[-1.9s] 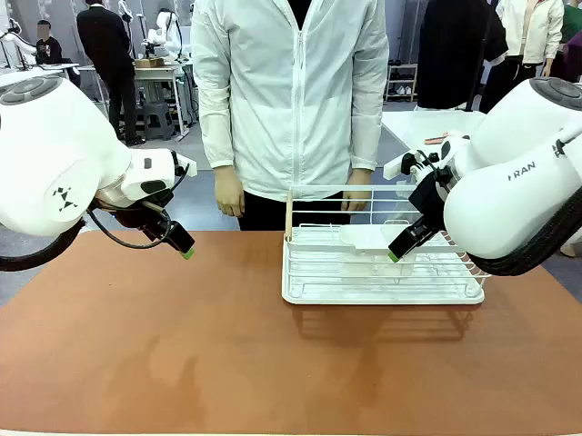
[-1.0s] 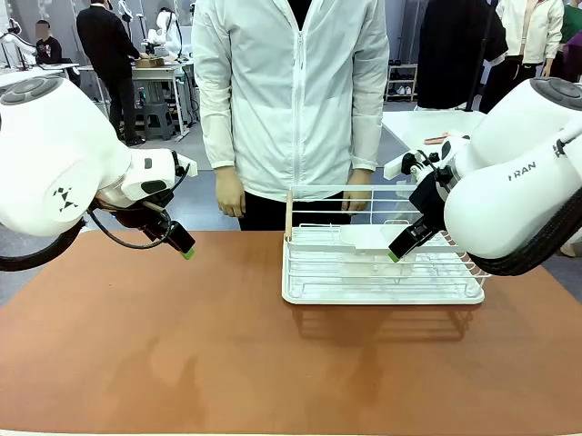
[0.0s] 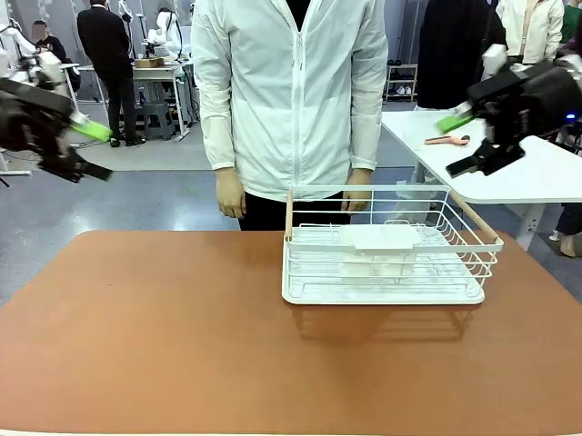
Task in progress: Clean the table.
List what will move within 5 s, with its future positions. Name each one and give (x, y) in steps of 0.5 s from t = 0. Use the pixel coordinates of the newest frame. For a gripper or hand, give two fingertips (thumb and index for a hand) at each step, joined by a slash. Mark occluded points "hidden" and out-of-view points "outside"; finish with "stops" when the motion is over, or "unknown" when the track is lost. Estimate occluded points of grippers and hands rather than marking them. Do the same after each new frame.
pink lint roller: (448, 139) (448, 139) (448, 139) (448, 139) (448, 139) (448, 139) (433, 132) (408, 121) (386, 116) (397, 114) (437, 115)
hand on the left: (245, 213)/(241, 218) (244, 213)/(240, 219) (244, 213)/(240, 218) (244, 213)/(239, 217) (245, 217)/(239, 221) (289, 212)/(282, 220) (342, 180)/(339, 192) (384, 137)/(385, 149) (385, 118)/(381, 135) (310, 160)/(302, 172) (254, 192)/(247, 199)
hand on the right: (343, 208)/(348, 213) (342, 208)/(347, 213) (341, 208)/(347, 213) (340, 208)/(346, 213) (357, 190)/(365, 194) (399, 152)/(410, 153) (417, 124)/(427, 127) (410, 111)/(416, 117) (400, 98)/(402, 108) (400, 104)/(395, 118) (440, 106)/(425, 126)
robot's left gripper: (119, 138)/(124, 174) outside outside outside stops
robot's right gripper: (450, 172)/(442, 130) (558, 166)/(565, 108) outside outside stops

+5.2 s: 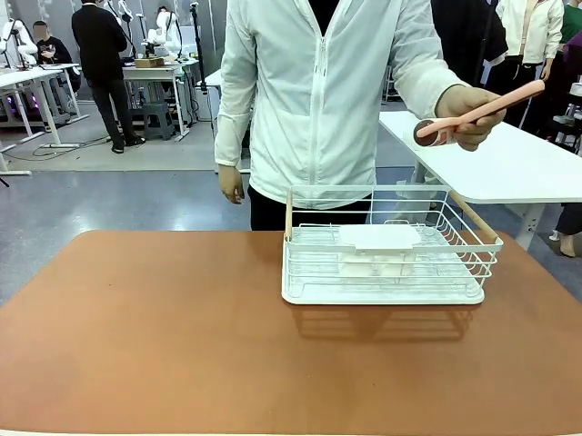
pink lint roller: (471, 117) (469, 120) (463, 112) (464, 117) (465, 121) (467, 125) (473, 124) (473, 130) (475, 132) (474, 128) (474, 127)
hand on the left: (243, 197)/(239, 203) (249, 212)/(246, 221) (223, 211)/(220, 219) (226, 215)/(223, 223) (226, 215)/(224, 224) (226, 215)/(224, 224) (230, 216)/(227, 225) stops
hand on the right: (479, 104)/(459, 128) (481, 106)/(458, 131) (474, 98)/(452, 124) (476, 103)/(453, 127) (477, 107)/(454, 131) (478, 111)/(454, 134) (484, 110)/(462, 134) (486, 114)/(463, 139) (488, 116)/(465, 141) (487, 114)/(465, 139) (487, 113)/(469, 148)
robot's right gripper: outside outside outside outside outside/(576, 65) (558, 124)/(541, 65) (534, 132)/(518, 73) (518, 142)/(501, 87) (498, 118)/(497, 116) (497, 124)/(494, 111) (498, 124)/(495, 112)

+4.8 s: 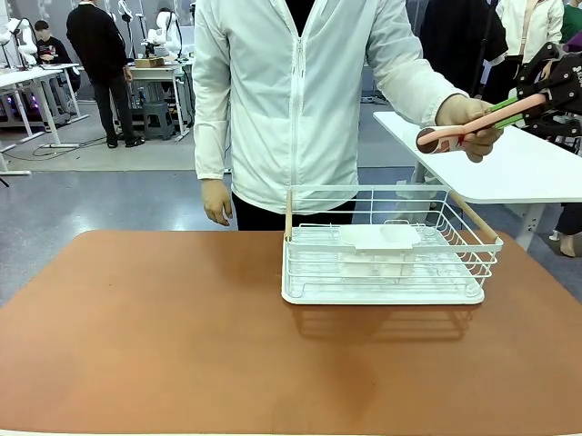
white wire dish rack: (387, 249) (387, 249) (387, 249) (387, 249) (381, 245) (354, 224) (319, 198) (288, 173) (284, 161) (279, 148) (276, 137)
hand on the left: (231, 217)/(229, 226) (232, 217)/(230, 226) (235, 219)/(233, 228) (252, 220)/(250, 232) (284, 216)/(279, 241) (269, 203)/(255, 223) (244, 177)/(228, 197) (221, 150)/(208, 169) (221, 143)/(210, 159) (221, 129)/(214, 146) (222, 118)/(217, 136)
hand on the right: (486, 113)/(465, 137) (487, 114)/(476, 164) (444, 175)/(439, 184) (377, 208)/(384, 214) (448, 208)/(461, 221) (416, 199)/(436, 211) (386, 179)/(404, 195) (363, 155)/(374, 175) (351, 147)/(361, 164) (346, 132)/(353, 150) (344, 121)/(347, 139)

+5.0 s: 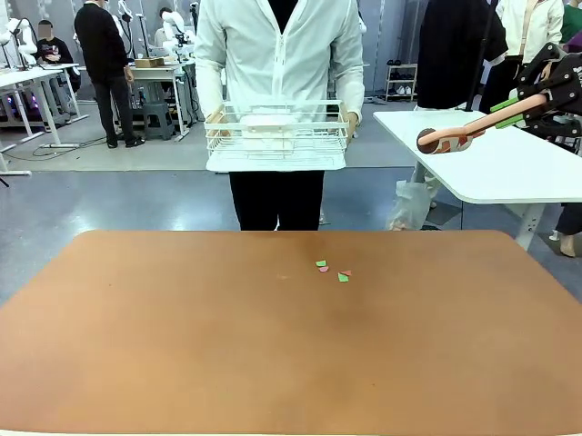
pink lint roller: (474, 127) (467, 132) (442, 152) (425, 188) (426, 217) (426, 217) (409, 248) (396, 253) (393, 255) (388, 257) (376, 257)
hand on the left: (222, 118)/(217, 136) (228, 121)/(230, 139) (229, 122)/(231, 140) (228, 121)/(229, 139) (228, 121)/(230, 139) (226, 121)/(228, 140) stops
robot's right gripper: (498, 124)/(495, 112) (494, 122)/(489, 111) (456, 144)/(449, 136) (452, 176)/(448, 168) (447, 208)/(443, 200) (448, 206)/(443, 198) (429, 236)/(424, 230) (415, 242)/(410, 235) (411, 242)/(406, 236) (407, 247)/(403, 241) (397, 248)/(392, 241)

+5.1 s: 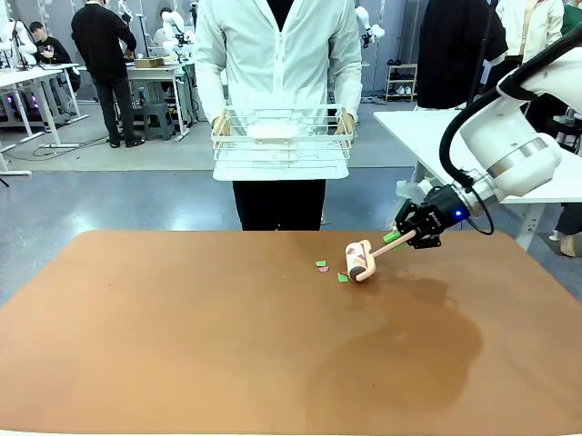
white wire dish rack: (282, 144) (283, 144) (284, 144) (284, 144) (284, 144) (285, 143) (291, 144) (295, 144) (295, 144) (295, 147) (296, 153)
pink lint roller: (373, 257) (343, 256) (313, 255) (304, 255) (299, 254) (325, 197) (364, 203) (499, 194) (513, 203) stops
green paper scrap: (321, 263) (310, 257) (299, 250) (291, 249) (283, 250) (306, 202) (346, 210) (477, 202) (492, 210) stops
pink paper scrap: (324, 269) (311, 263) (299, 256) (292, 256) (287, 258) (314, 208) (356, 216) (492, 208) (507, 217) stops
green paper scrap: (343, 278) hidden hidden hidden hidden hidden hidden (486, 220) (502, 228) stops
hand on the left: (228, 123)/(226, 143) (229, 123)/(226, 143) (230, 123)/(226, 143) (230, 123)/(226, 143) (231, 123)/(226, 143) (232, 123)/(227, 143) (235, 124)/(234, 144) (238, 124)/(239, 143) (238, 124)/(240, 142) (240, 126)/(239, 145) (243, 130)/(236, 150)
hand on the right: (340, 122)/(341, 142) (341, 123)/(342, 142) (343, 123)/(343, 143) (343, 124)/(344, 143) (344, 124)/(345, 143) (346, 124)/(346, 143) (350, 124)/(349, 143) (354, 124)/(353, 143) (354, 124)/(352, 143) (355, 127)/(355, 146) (359, 134)/(363, 154)
robot's right gripper: (390, 248)/(386, 242) (350, 247)/(345, 242) (331, 247)/(326, 242) (314, 248)/(308, 243) (313, 247)/(307, 241) (338, 185)/(330, 181) (375, 184)/(366, 182) (517, 172)/(506, 172) (531, 181)/(521, 180) stops

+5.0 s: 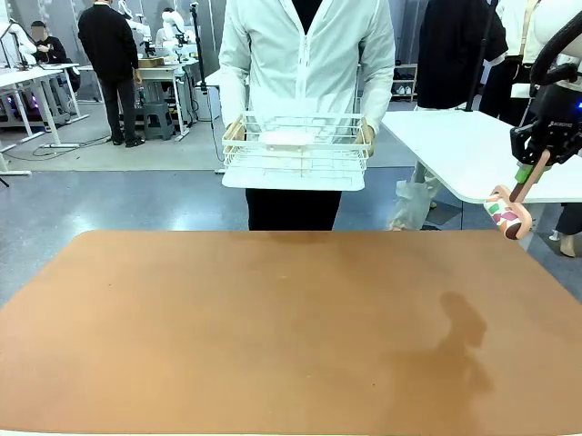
white wire dish rack: (296, 153) (286, 194) (290, 243) (291, 250) stops
pink lint roller: (515, 202) (515, 202) (515, 202) (515, 202) (515, 202) (515, 202) (515, 202) (512, 203) (501, 207) (480, 209) (476, 213)
hand on the left: (243, 130)/(236, 150) (219, 158)/(209, 181) (207, 198)/(192, 225) (196, 205)/(194, 223) (211, 208)/(212, 221) (244, 209)/(241, 218) (265, 209)/(260, 215) (244, 211)/(238, 217) (239, 214)/(234, 221) stops
hand on the right: (359, 134)/(363, 154) (361, 162)/(370, 186) (366, 199)/(387, 227) (377, 207)/(393, 226) (377, 210)/(389, 223) (368, 210)/(378, 219) (358, 211)/(366, 215) (344, 212)/(351, 216) (339, 212)/(346, 216) stops
robot's right gripper: (532, 180)/(522, 179) (532, 180)/(522, 179) (532, 180)/(522, 179) (532, 180)/(522, 179) (532, 180)/(522, 179) (532, 180)/(522, 179) (532, 180)/(522, 179) (531, 180)/(520, 178) (520, 190)/(510, 187) (491, 192)/(489, 187) (489, 213)/(488, 207)

